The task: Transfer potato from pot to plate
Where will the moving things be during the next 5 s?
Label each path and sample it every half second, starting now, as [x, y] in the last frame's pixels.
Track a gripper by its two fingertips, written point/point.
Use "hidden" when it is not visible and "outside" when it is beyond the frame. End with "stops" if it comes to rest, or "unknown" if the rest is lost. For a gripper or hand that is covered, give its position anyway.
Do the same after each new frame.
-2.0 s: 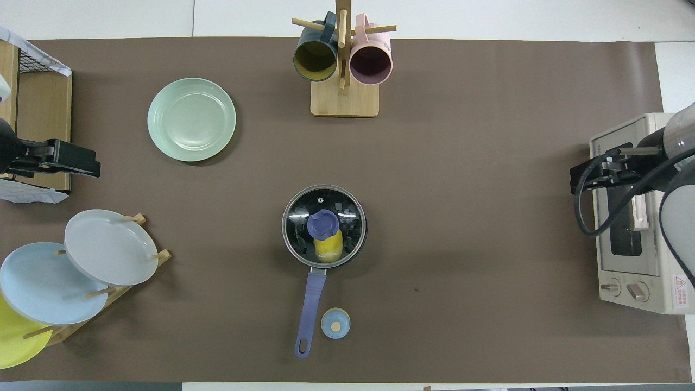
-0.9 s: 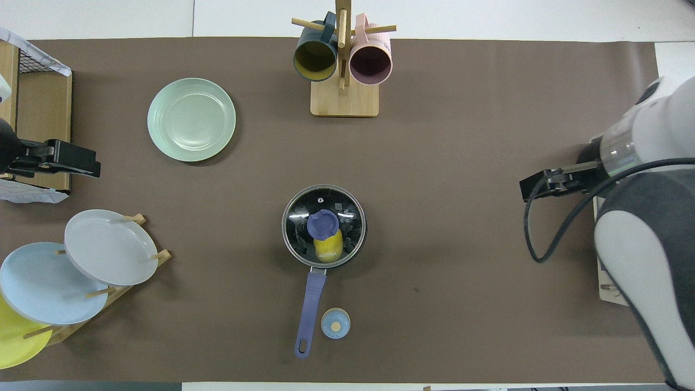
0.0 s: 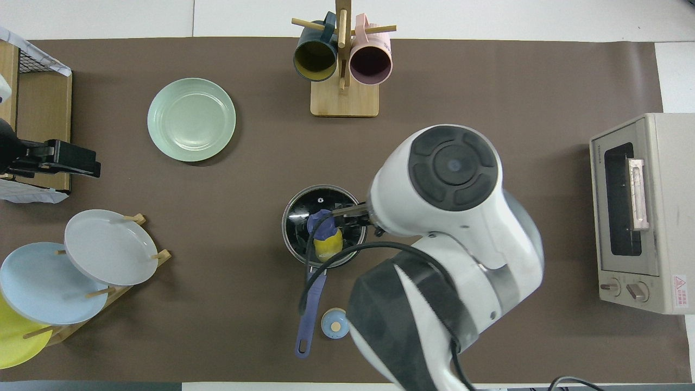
glass lid with blue knob: [324, 226] hidden [324, 226] [324, 226] [324, 226] [324, 226] [324, 226] [324, 226] [369, 200] [454, 180] [506, 180]
robot's left gripper: [93, 169]/[31, 170] [93, 169]/[31, 170] [93, 169]/[32, 170] [94, 169]/[32, 170] [94, 169]/[33, 170] [95, 169]/[34, 170] [95, 169]/[34, 170] [95, 170]/[34, 170] [98, 171]/[37, 172] [200, 190]/[144, 193] [310, 212]/[262, 217]
robot's right gripper: [369, 222]/[318, 229] [341, 222]/[294, 230] [331, 223]/[287, 234] [336, 223]/[294, 236] [336, 222]/[300, 234] [340, 219]/[302, 233] [342, 218]/[306, 231] [338, 218]/[310, 228] [375, 191]/[346, 203] [475, 167]/[447, 178] [523, 169]/[498, 181]

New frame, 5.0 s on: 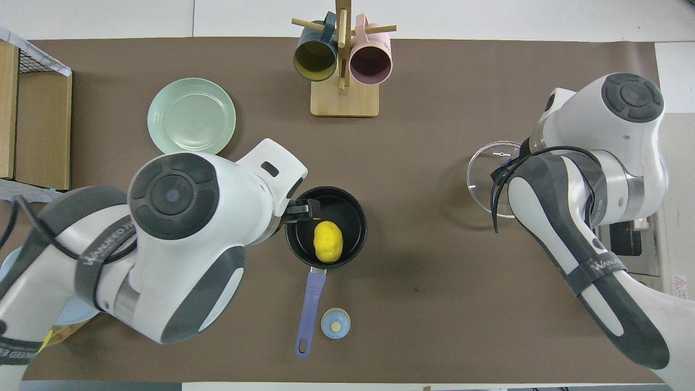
glass lid with blue knob: [506, 179] [509, 193] stops
yellow potato: [328, 241] [328, 241] [328, 241] [328, 241] [328, 241] [328, 241] [313, 229] [237, 178] [176, 136] [178, 117] [184, 111]
robot's left gripper: [305, 211]/[255, 216] [342, 214]/[300, 219] [341, 221]/[300, 225] [340, 224]/[300, 228] [346, 229]/[307, 233] [337, 229]/[314, 232] [327, 219]/[303, 223] [248, 159]/[221, 166] [176, 113]/[151, 116] [187, 103]/[166, 105] [190, 100]/[167, 102]
robot's right gripper: [523, 168]/[498, 180] [526, 183]/[502, 194] [538, 180]/[502, 196] [581, 165]/[534, 178] [638, 185]/[577, 194] [653, 190]/[593, 195] [654, 189]/[594, 194] stops

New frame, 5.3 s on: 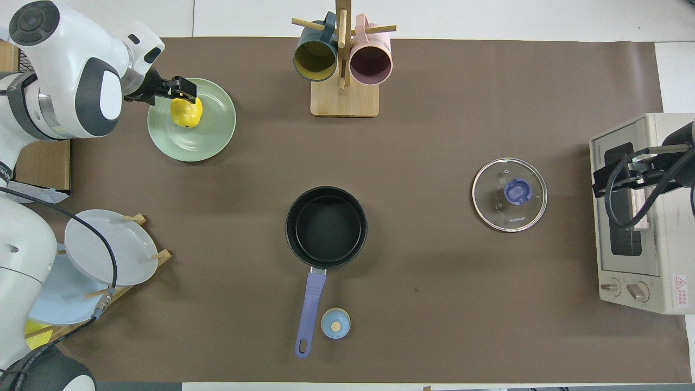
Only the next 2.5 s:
robot's left gripper: [191, 98]/[154, 100] [145, 80]/[101, 83] [60, 126]/[1, 132] [75, 192]/[17, 197] [59, 179]/outside [67, 178]/[5, 180]

